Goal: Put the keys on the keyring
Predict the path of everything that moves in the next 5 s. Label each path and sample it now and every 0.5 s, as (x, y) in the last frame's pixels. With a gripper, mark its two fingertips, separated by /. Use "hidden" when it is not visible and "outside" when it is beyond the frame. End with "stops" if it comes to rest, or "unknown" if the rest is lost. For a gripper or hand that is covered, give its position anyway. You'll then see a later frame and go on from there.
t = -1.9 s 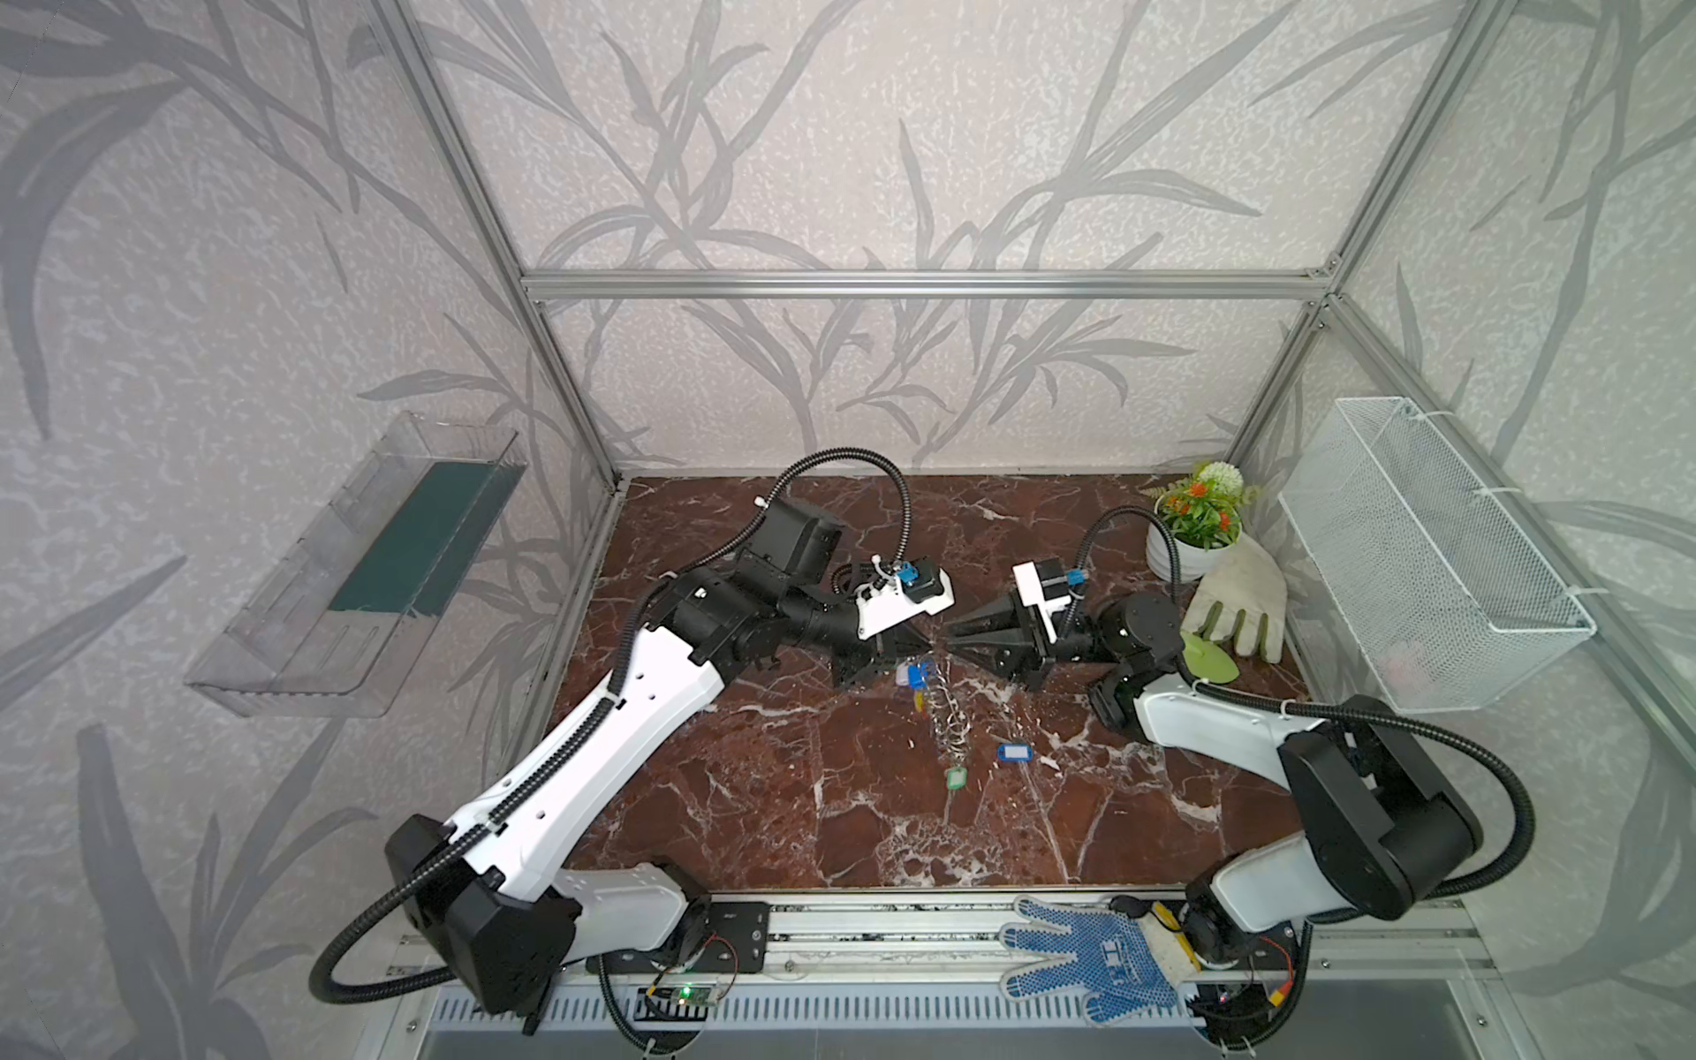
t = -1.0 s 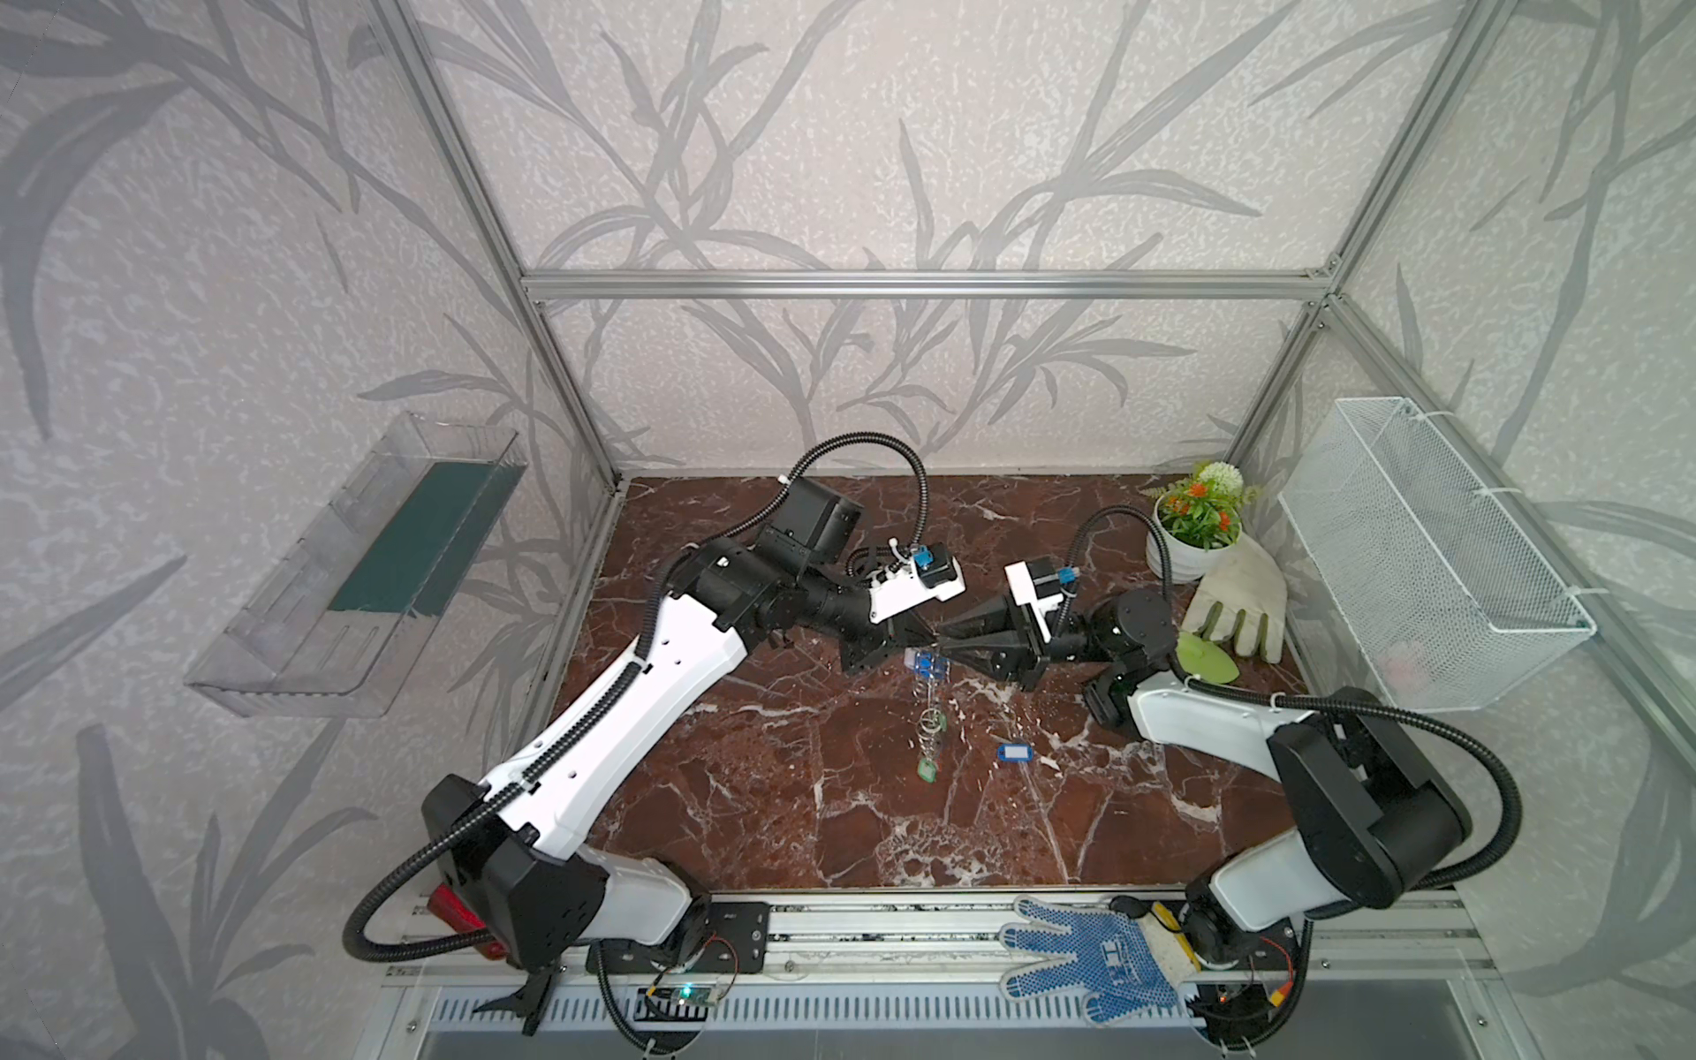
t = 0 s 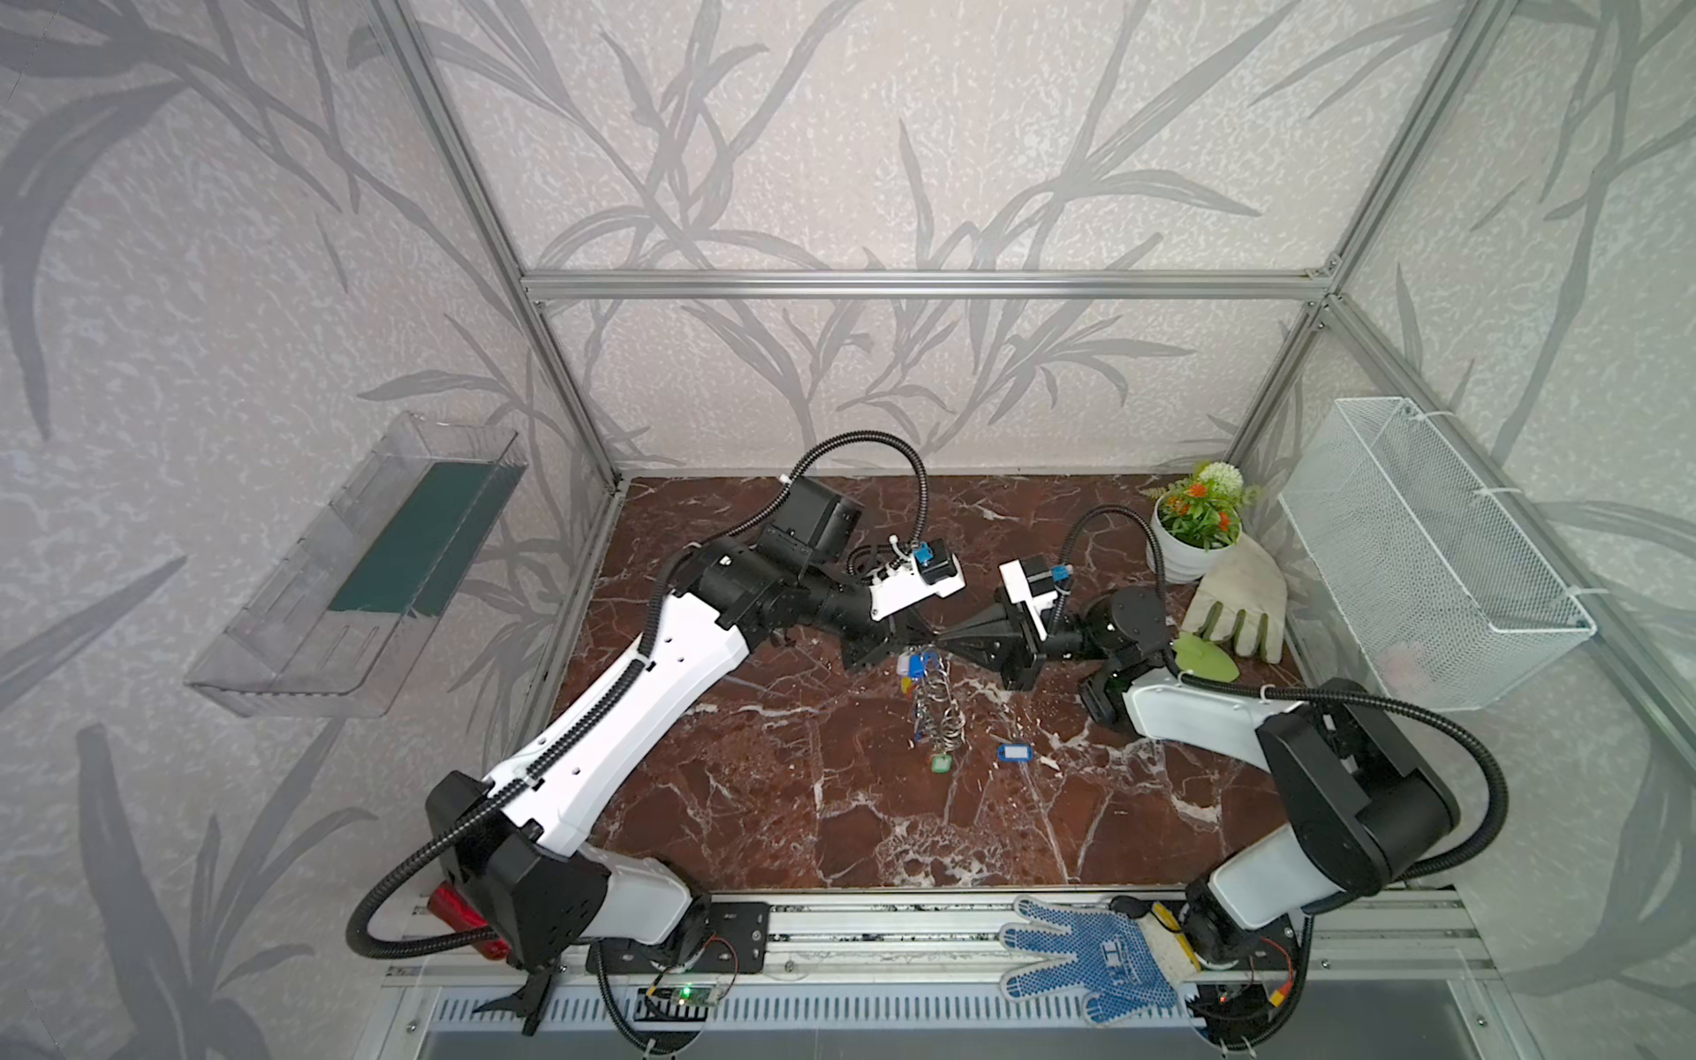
keyring with colored key tags: (928, 697) (925, 676) (926, 660) (924, 664) (922, 667) (920, 675) (920, 674) (923, 677) (922, 689) stops
robot's left gripper: (933, 638)/(933, 638) (875, 582)/(893, 604) (882, 598)/(895, 610) (907, 601)/(914, 609) (917, 601)/(919, 604) (890, 586)/(896, 594) (912, 605)/(915, 610) (914, 608)/(914, 608) (913, 615)/(913, 615) (917, 627)/(917, 627) (918, 631)/(918, 631)
robot's right gripper: (936, 640)/(935, 638) (931, 625)/(931, 624) (929, 595)/(929, 594) (928, 597)/(927, 596) (927, 599)/(927, 597) (924, 607)/(924, 606) (922, 609)/(922, 608) (922, 609)/(921, 607) (946, 611)/(941, 595) (944, 615)/(940, 601) (930, 630)/(927, 620)

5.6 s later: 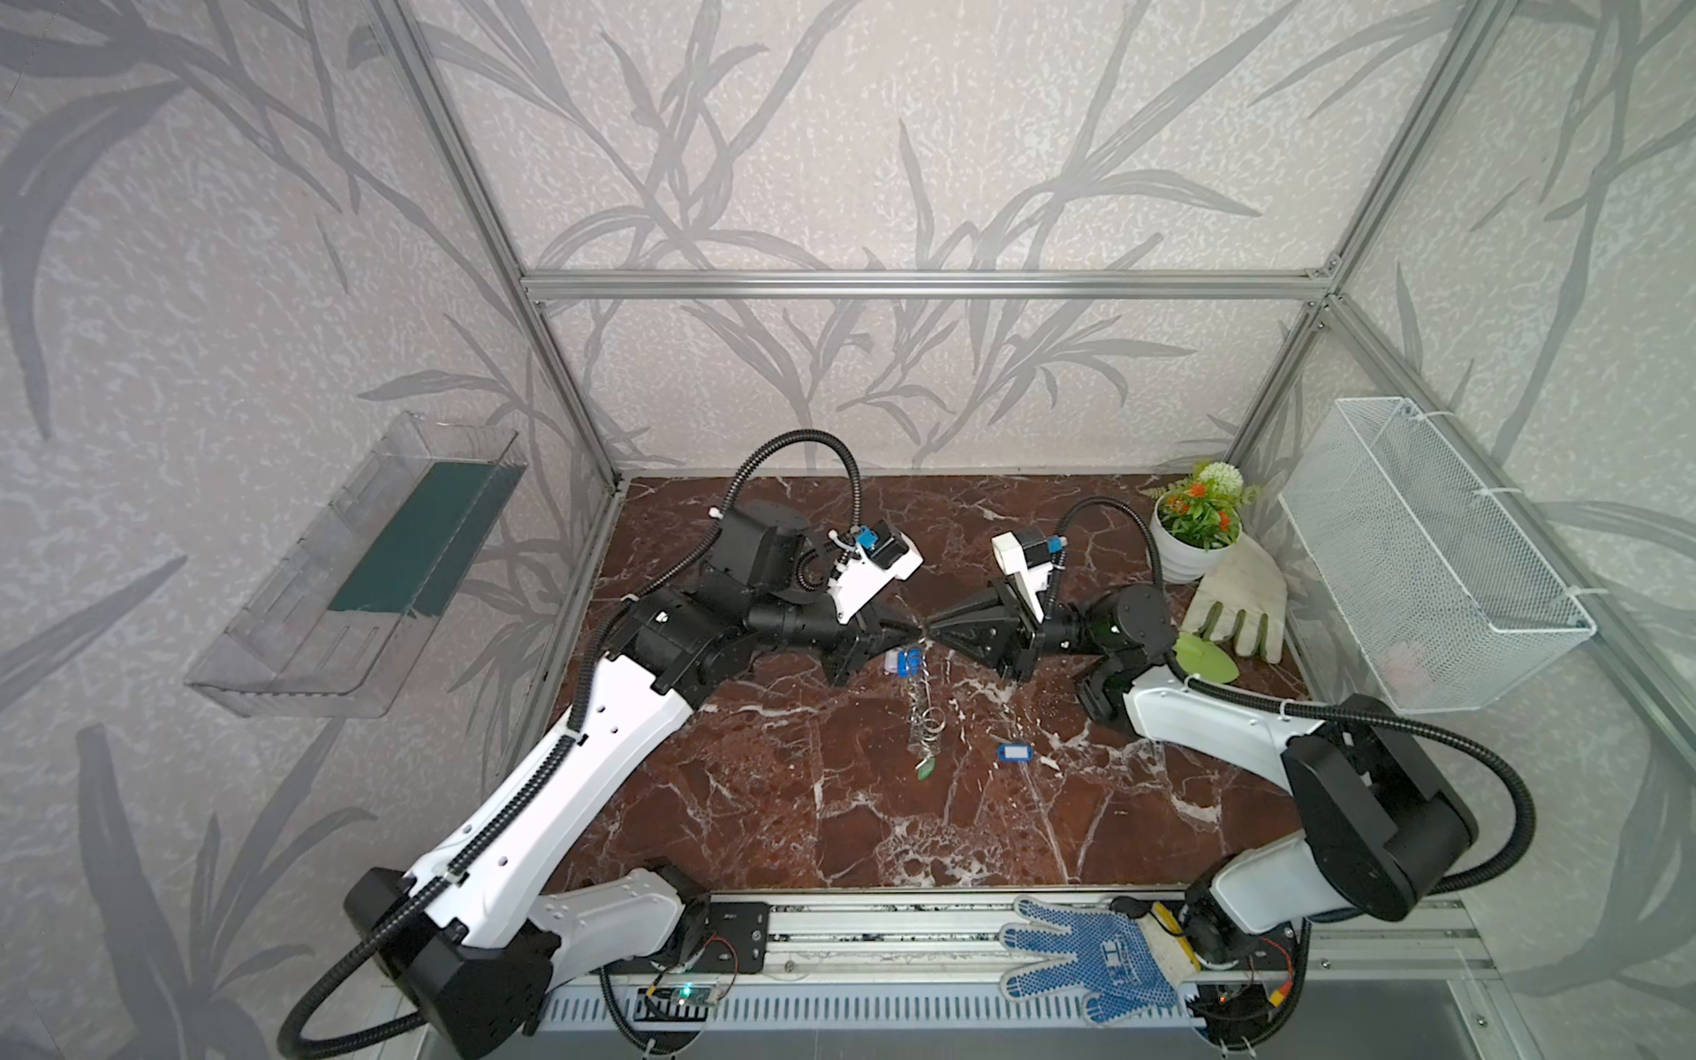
robot's left gripper: (919, 634)/(919, 634) (921, 632)/(921, 632) (914, 619)/(916, 624) (851, 616)/(867, 634) (905, 646)/(914, 663) (898, 633)/(907, 647) (903, 635)/(908, 642) (910, 638)/(911, 639) stops

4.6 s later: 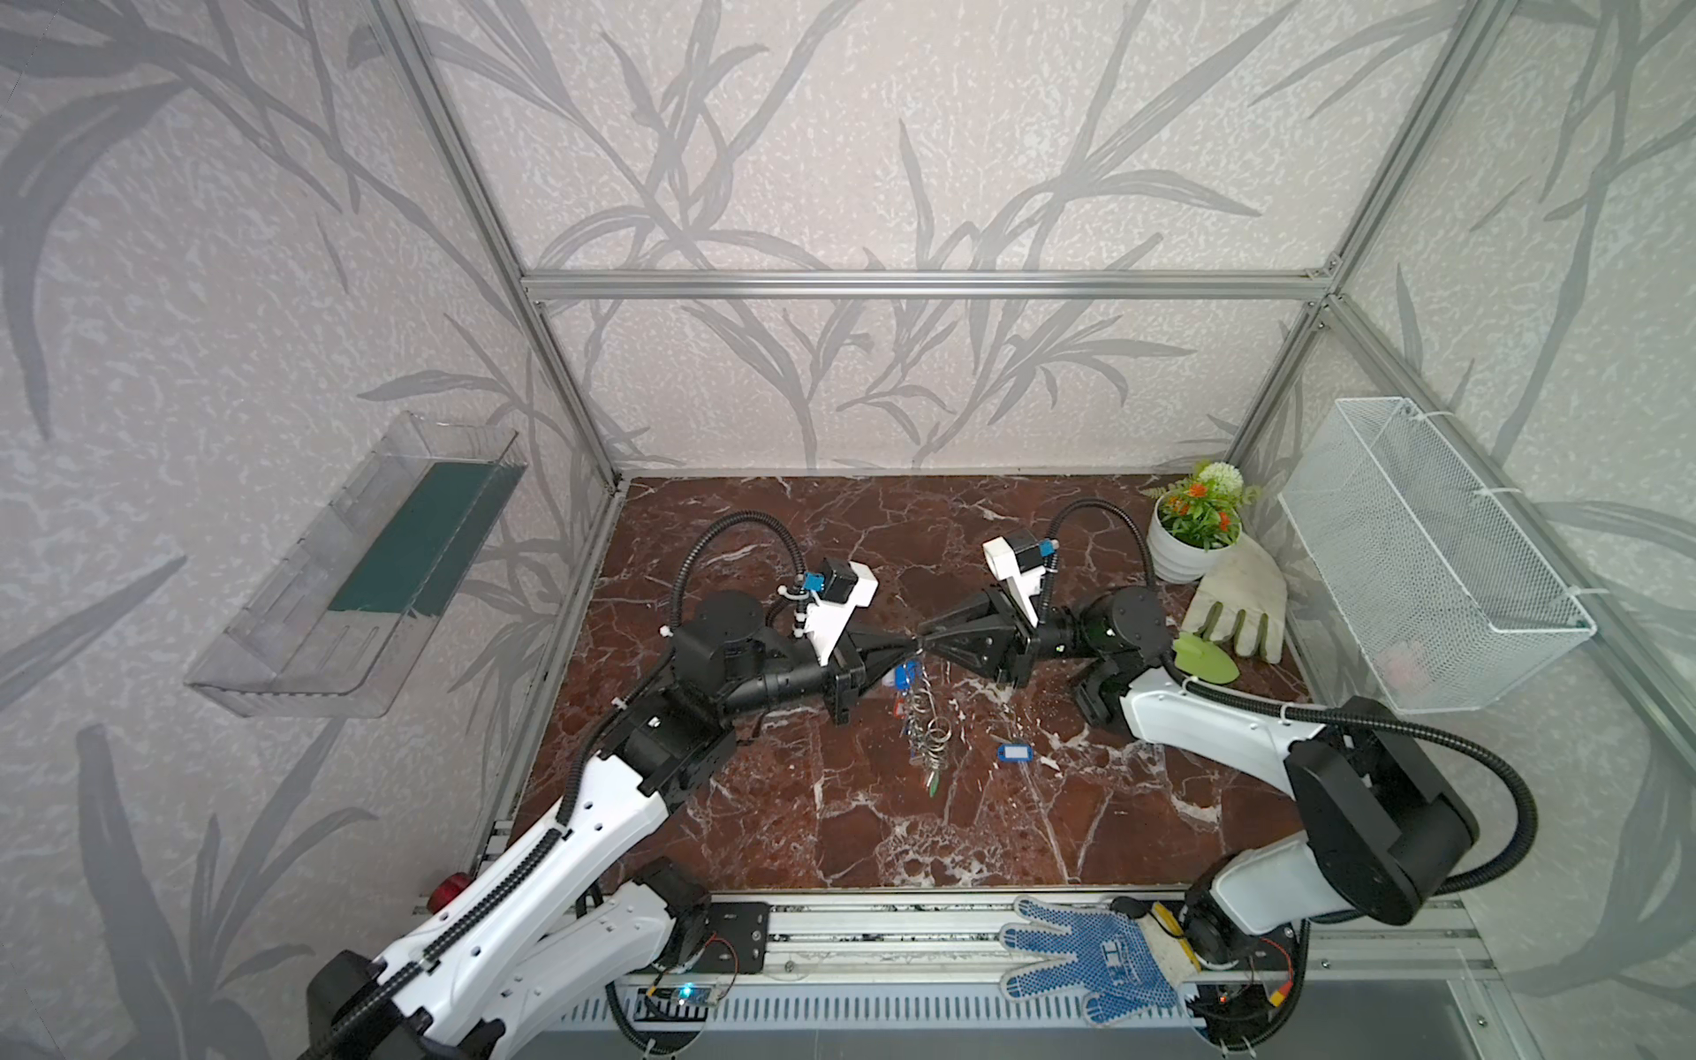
robot's left gripper: (914, 643)/(914, 643) (916, 648)/(916, 648) (919, 646)/(919, 646) (918, 641)/(918, 641) (918, 633)/(918, 633) (921, 633)/(921, 633) (921, 633)/(921, 633) (874, 587)/(885, 599) (895, 617)/(903, 629) (911, 627)/(914, 632) (915, 626)/(918, 631)

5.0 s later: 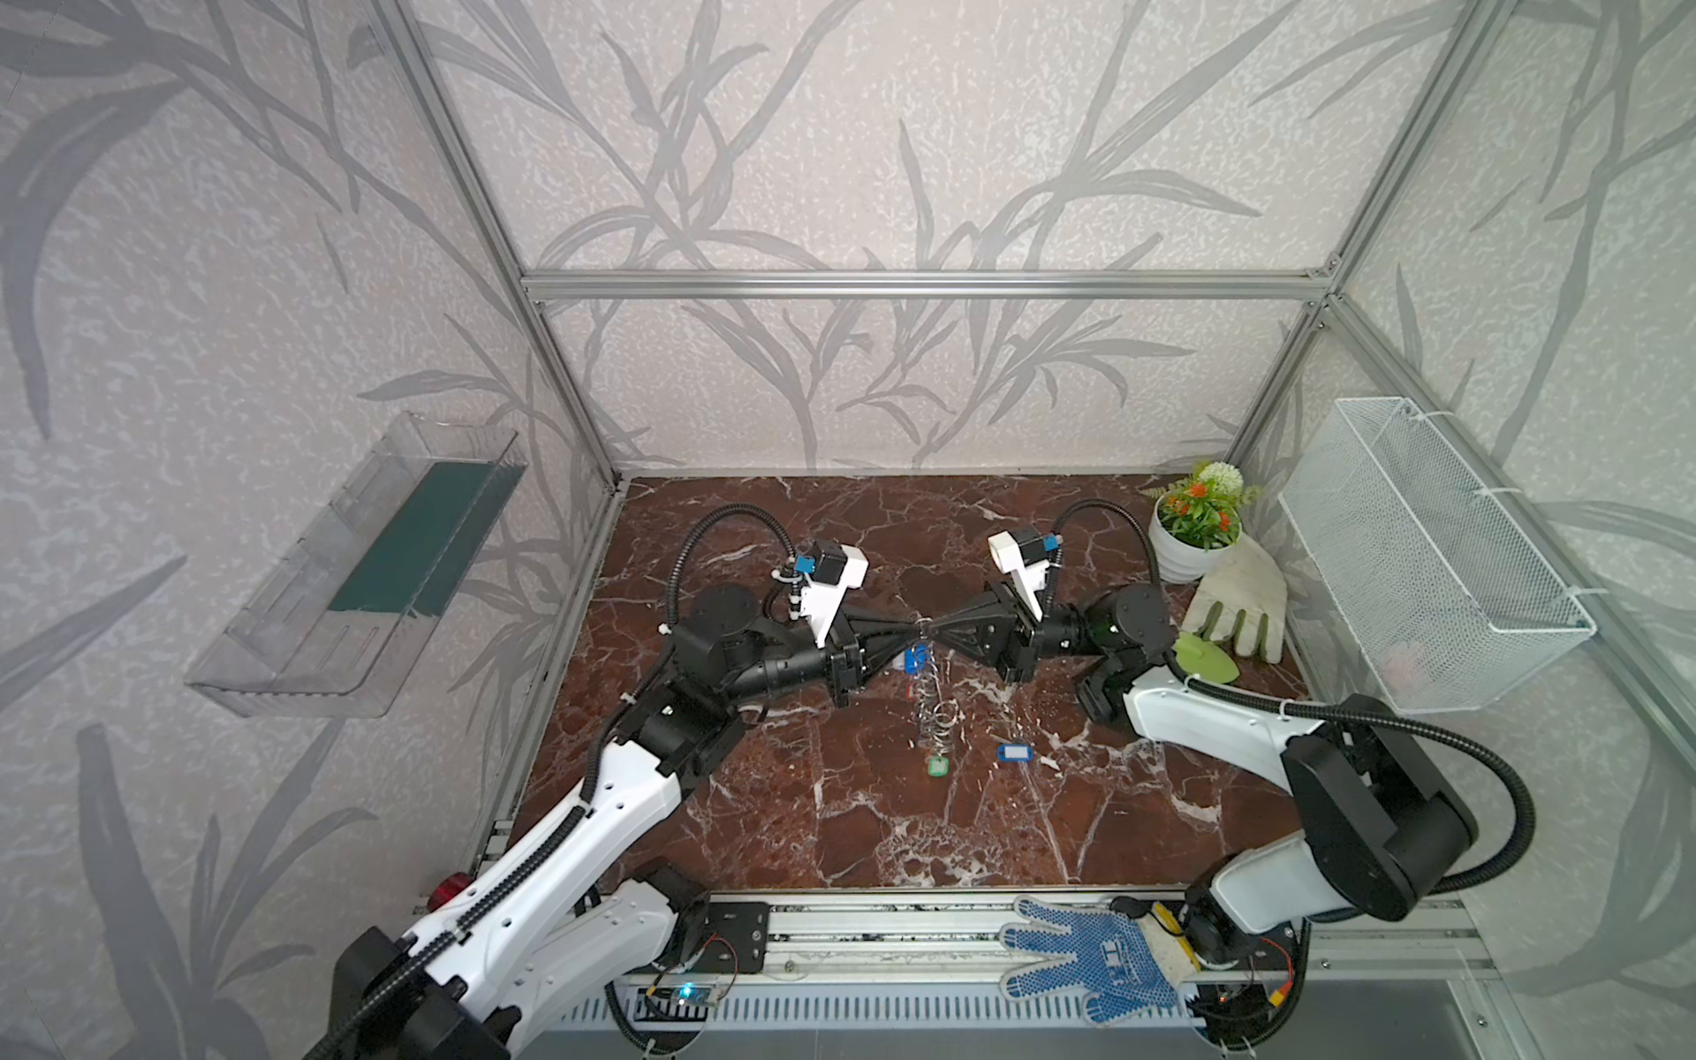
keyring with colored key tags: (925, 689) (928, 692) (924, 696) (910, 712) (918, 727) (945, 737) (957, 757) (962, 769) (938, 768) (908, 777) (916, 787)
robot's left gripper: (914, 626)/(917, 631) (919, 626)/(920, 629) (914, 631)/(914, 631) (898, 645)/(898, 645) (918, 655)/(918, 655) (951, 679)/(951, 679) (969, 683)/(969, 683) (970, 680)/(970, 680) (936, 675)/(936, 675) (899, 703)/(899, 703) (906, 713)/(906, 713)
robot's right gripper: (927, 628)/(926, 627) (927, 629)/(926, 627) (927, 632)/(925, 628) (961, 593)/(961, 582) (984, 590)/(996, 584) (1028, 605)/(1041, 607) (1034, 615)/(1047, 617) (1035, 619)/(1048, 621) (1035, 671)/(1048, 673) (1024, 731)/(1037, 731) (1022, 734)/(1031, 733)

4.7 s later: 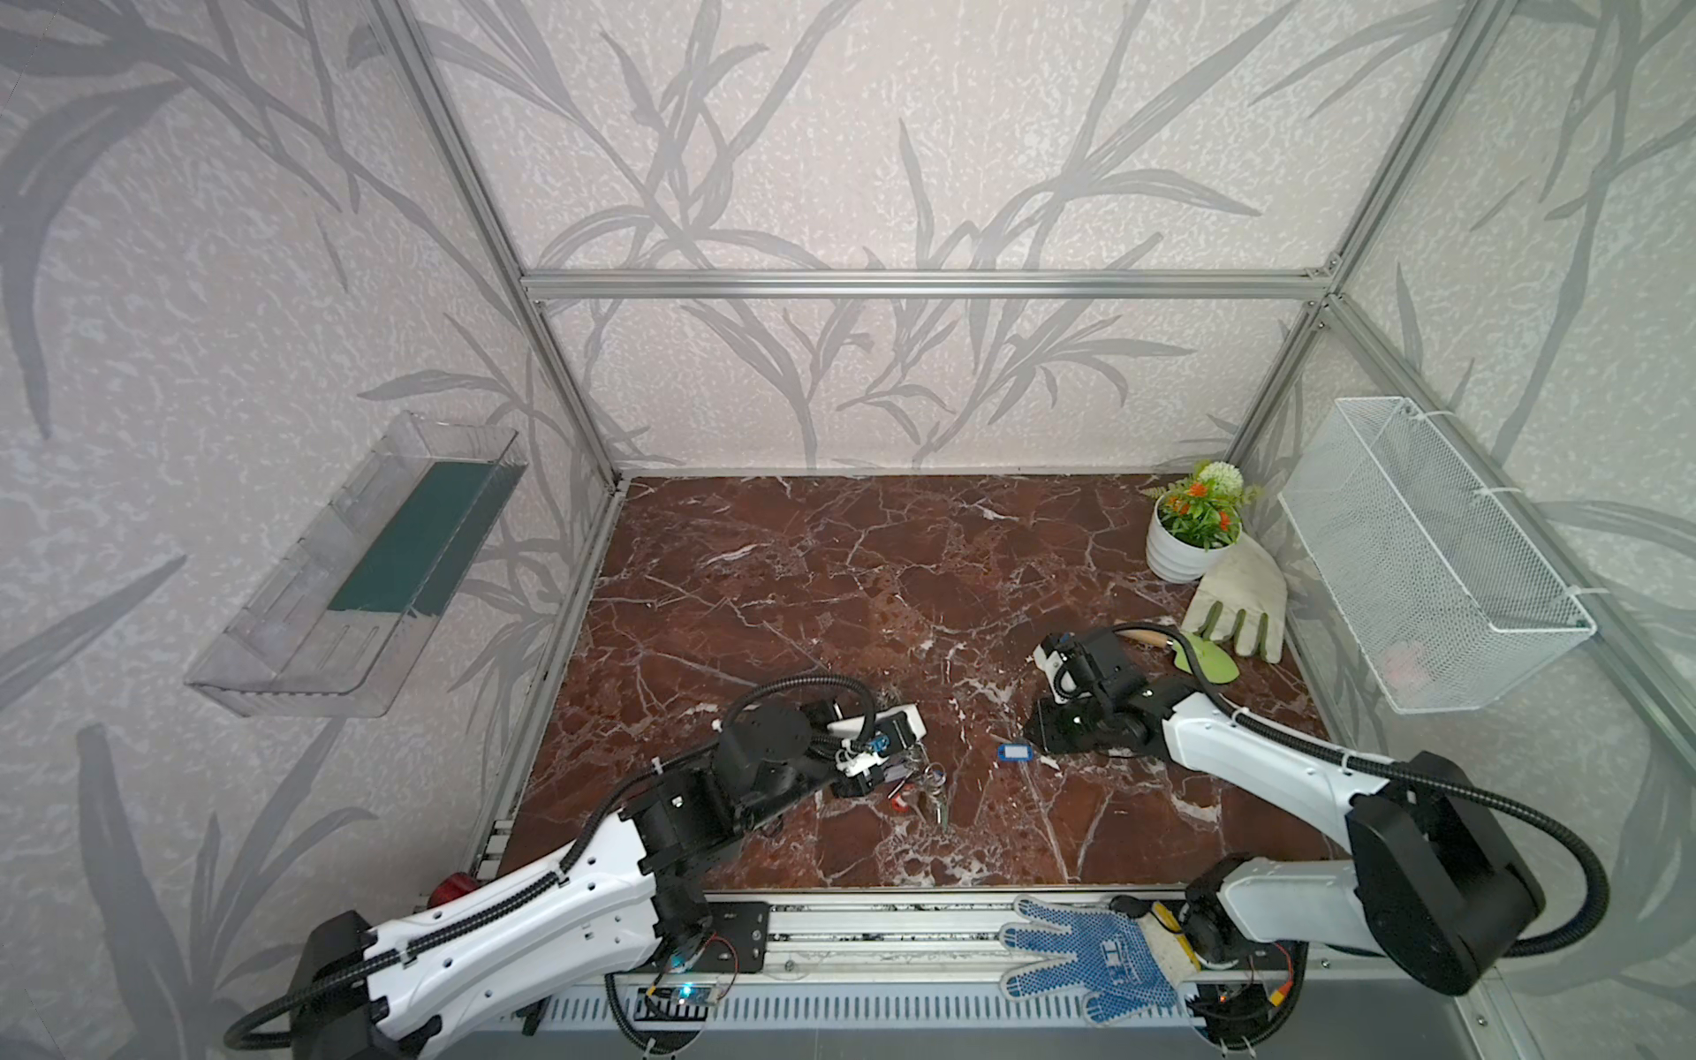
key with blue tag: (1023, 755) (1023, 755) (1022, 753) (1020, 750) (1013, 734) (1008, 721) (1015, 719) (1022, 718) (1028, 708) (1034, 694) (1015, 697)
robot's right gripper: (1025, 734)/(1037, 733) (1025, 735)/(1029, 734) (1025, 739)/(1031, 738) (1026, 734)/(1027, 734) (1015, 711)/(1016, 711) (1014, 708)/(1015, 708) (1022, 693)/(1023, 693) (1017, 698)/(1018, 698) (1019, 702)/(1020, 702) (1033, 676)/(1034, 676) (1026, 683)/(1027, 684)

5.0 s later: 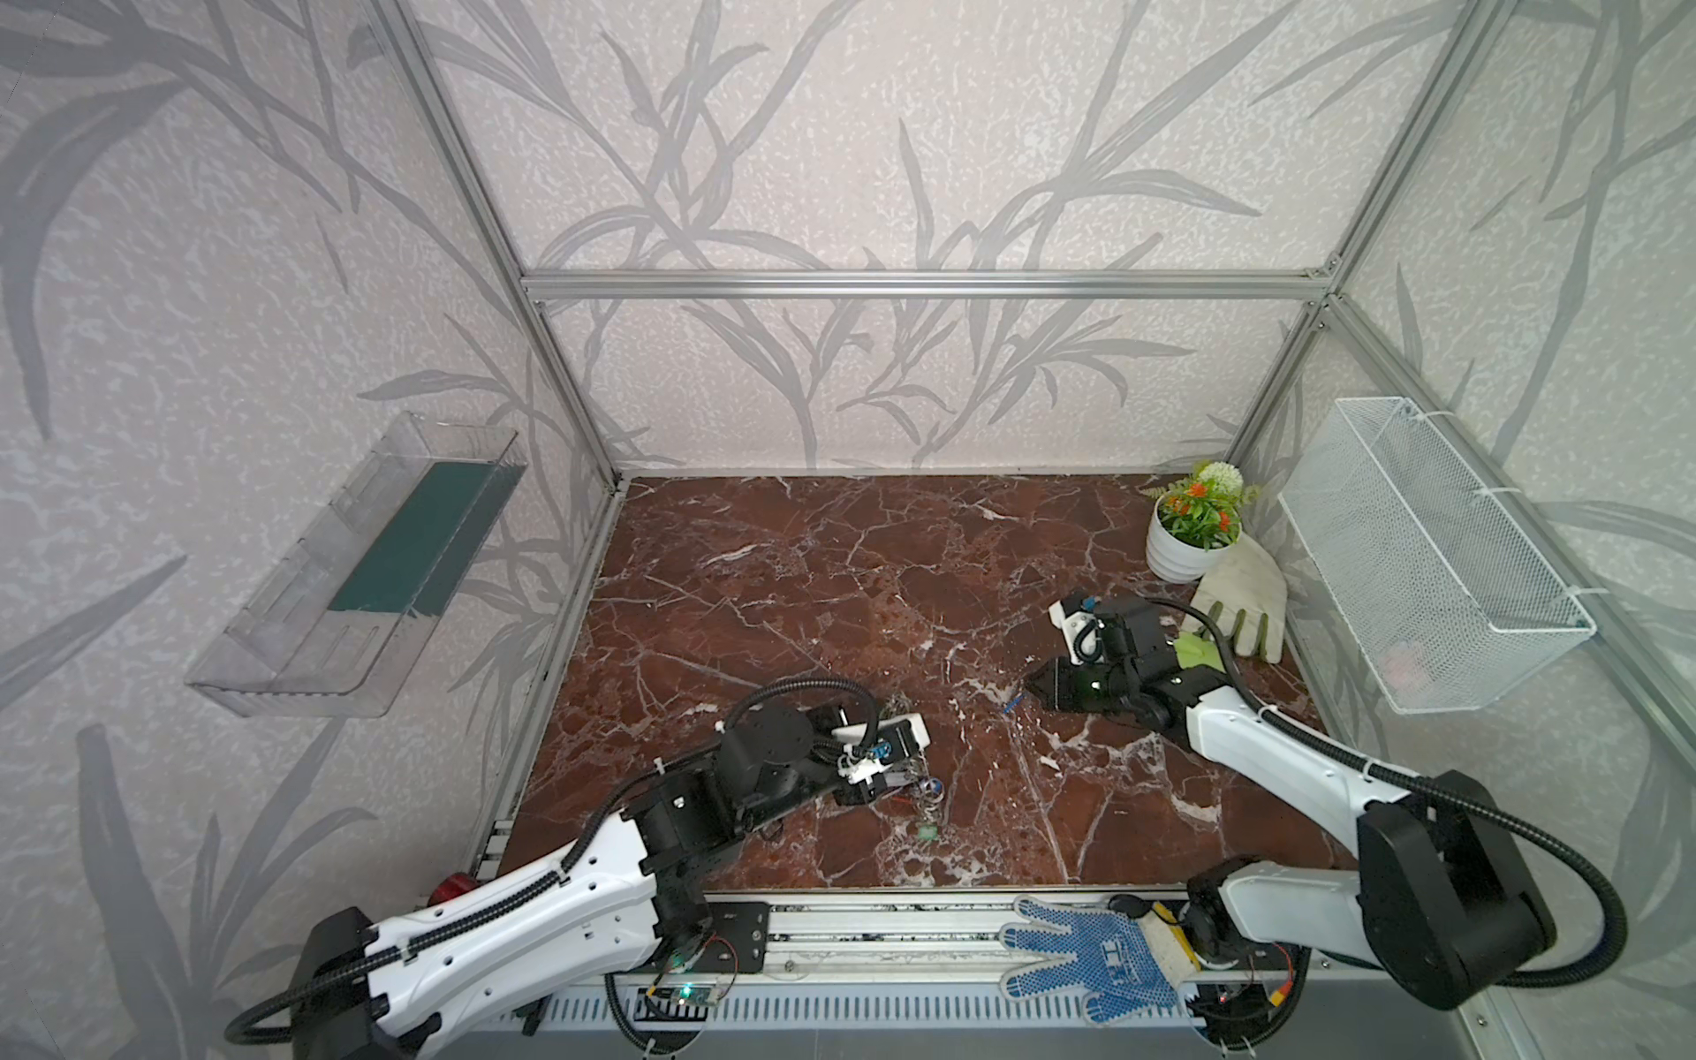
key with blue tag: (1015, 697) (1031, 723) (1028, 725) (1023, 729) (1017, 730) stops
robot's right gripper: (1026, 683)/(1027, 684) (989, 686)/(1023, 688) (1001, 709)/(1031, 706) (1011, 739)/(1035, 739) (1011, 731)/(1026, 731) (1010, 730)/(1021, 730) (1016, 731)/(1017, 731) (1020, 719)/(1024, 719) (1008, 732)/(1021, 732) (1013, 731)/(1014, 731) (1012, 716)/(1025, 715)

